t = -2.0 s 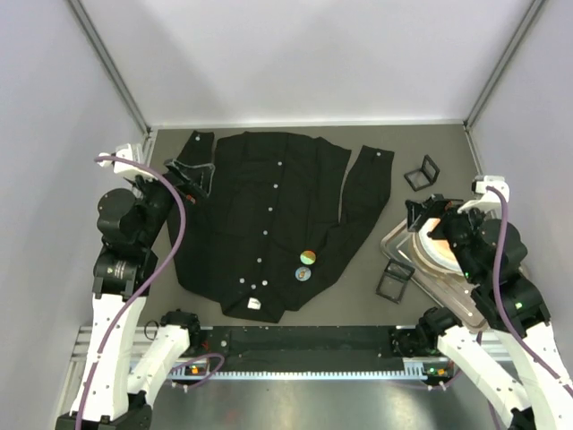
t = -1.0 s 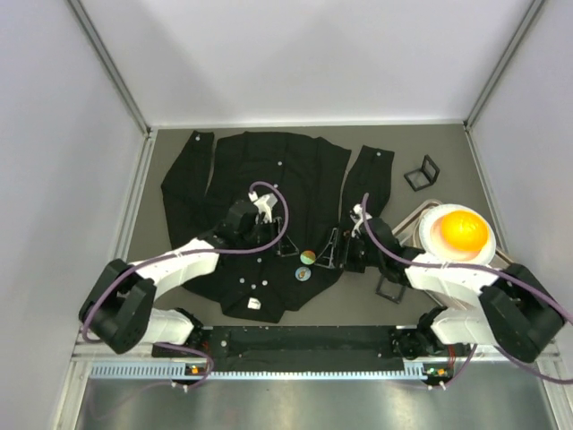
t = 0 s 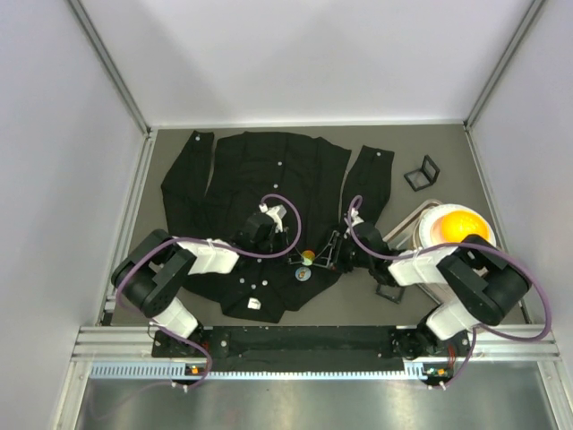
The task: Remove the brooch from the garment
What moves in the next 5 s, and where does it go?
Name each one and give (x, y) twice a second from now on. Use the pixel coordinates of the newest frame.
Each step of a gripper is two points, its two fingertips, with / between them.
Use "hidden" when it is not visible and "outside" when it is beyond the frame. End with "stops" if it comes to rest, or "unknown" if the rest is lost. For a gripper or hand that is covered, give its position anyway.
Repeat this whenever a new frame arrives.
orange and green round brooch: (308, 257) (306, 257) (304, 256) (302, 255) (302, 258) (301, 261) (299, 264) stops
left gripper: (304, 260)/(300, 263) (302, 259)/(299, 263) (300, 257)/(297, 260) (295, 252)/(287, 258) (295, 255)/(286, 260) (296, 250)/(287, 258) (298, 245)/(289, 256) (300, 243)/(291, 256) (299, 258)/(293, 263) (299, 263)/(295, 269) (298, 263)/(295, 269)
right gripper: (312, 261)/(314, 265) (306, 256)/(309, 260) (301, 251)/(304, 256) (299, 248)/(302, 253) (297, 250)/(299, 255) (297, 255)/(300, 260) (297, 261)/(300, 265) (298, 265)/(302, 269) (302, 262)/(305, 266) stops

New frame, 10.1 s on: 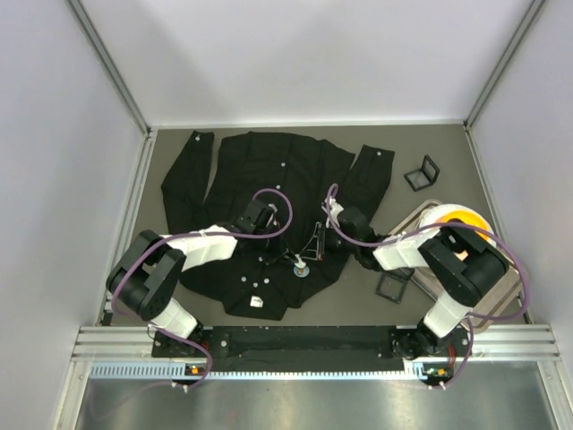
orange and green round brooch: (300, 262) (299, 262) (300, 262) (301, 262) (302, 261) (303, 254) (304, 246) (303, 243) (303, 251) stops
left gripper: (297, 259)/(295, 262) (297, 259)/(295, 262) (297, 258)/(295, 261) (299, 259)/(296, 261) (299, 259)/(296, 261) (300, 252)/(297, 254) (302, 243)/(299, 246) (302, 240)/(299, 243) (301, 247)/(298, 251) stops
right gripper: (300, 254)/(303, 258) (300, 256)/(303, 261) (301, 256)/(303, 261) (301, 256)/(305, 261) (301, 255)/(308, 261) (297, 260)/(304, 266) (293, 267)/(301, 271) (306, 247)/(310, 252) (309, 249)/(313, 256) stops

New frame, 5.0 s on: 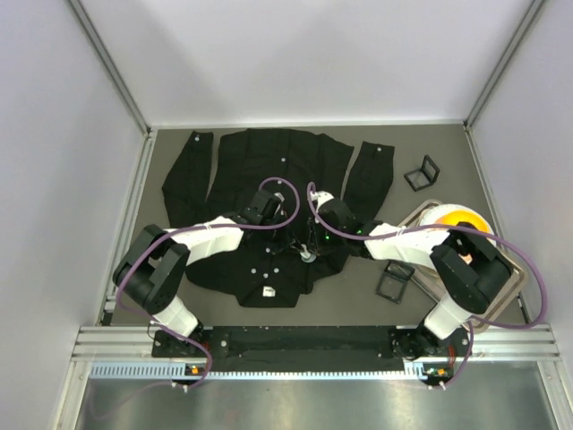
orange and green round brooch: (305, 252) (305, 252) (305, 252) (305, 254) (306, 254) (306, 260) (307, 263) (307, 267) (301, 260) (299, 259) (300, 266)
left gripper: (304, 248)/(301, 252) (303, 249)/(300, 251) (303, 249)/(300, 252) (304, 250)/(301, 253) (304, 252)/(302, 254) (304, 256)/(302, 259) (305, 260)/(303, 262) (304, 262)/(302, 265) (299, 256)/(296, 258) (299, 255)/(295, 256) (300, 261)/(297, 263)
right gripper: (308, 247)/(313, 254) (307, 247)/(313, 254) (306, 247)/(313, 255) (304, 246)/(313, 256) (304, 247)/(315, 257) (305, 252)/(316, 263) (306, 255)/(317, 266) (305, 258)/(316, 267) (305, 259)/(316, 267) (313, 254)/(321, 261) (330, 241)/(337, 245)

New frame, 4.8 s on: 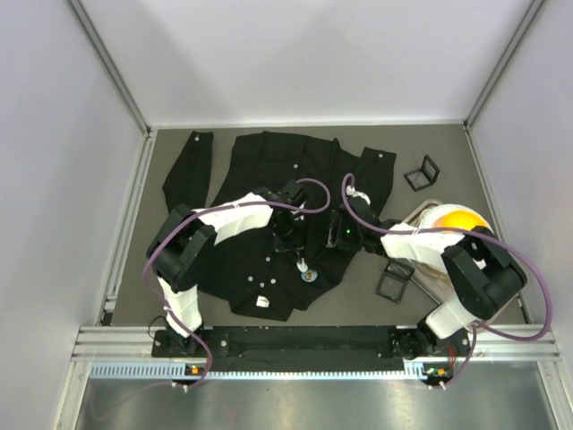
orange and green round brooch: (302, 265) (295, 268) (304, 252) (315, 243) (322, 244) (324, 246) (323, 246) (321, 247) (319, 247) stops
left gripper: (303, 261)/(299, 262) (296, 263)/(292, 265) (302, 249)/(299, 252) (311, 240)/(309, 244) (318, 242)/(317, 245) (320, 244)/(319, 247) (320, 244)/(319, 247) (317, 244)/(316, 248) (316, 244)/(315, 248) stops
right gripper: (327, 245)/(333, 248) (337, 234)/(344, 238) (346, 247)/(353, 251) (339, 258)/(343, 262) (330, 264)/(332, 268) (329, 253)/(329, 257) (326, 248)/(327, 253) (323, 248)/(324, 251) stops

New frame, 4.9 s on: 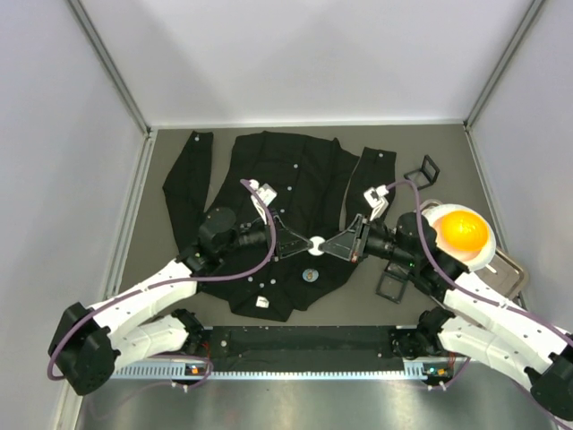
orange and green round brooch: (317, 245) (314, 248) (311, 251) (308, 253) (305, 250) hidden hidden hidden (333, 244) (340, 258) (339, 263)
left gripper: (312, 243)/(312, 246) (310, 244)/(308, 249) (307, 248)/(305, 252) (304, 249)/(302, 253) (302, 246)/(300, 250) (302, 246)/(300, 250) (302, 246)/(300, 250) (300, 234)/(288, 248) (300, 236)/(295, 241) (322, 259)/(320, 263) (331, 263)/(329, 267)
right gripper: (319, 245)/(320, 249) (323, 252)/(324, 256) (324, 256)/(326, 260) (317, 254)/(319, 261) (307, 251)/(308, 261) (303, 250)/(303, 258) (303, 251)/(303, 255) (310, 249)/(311, 252) (328, 244)/(331, 249) (342, 255)/(343, 258) (341, 259)/(342, 263)

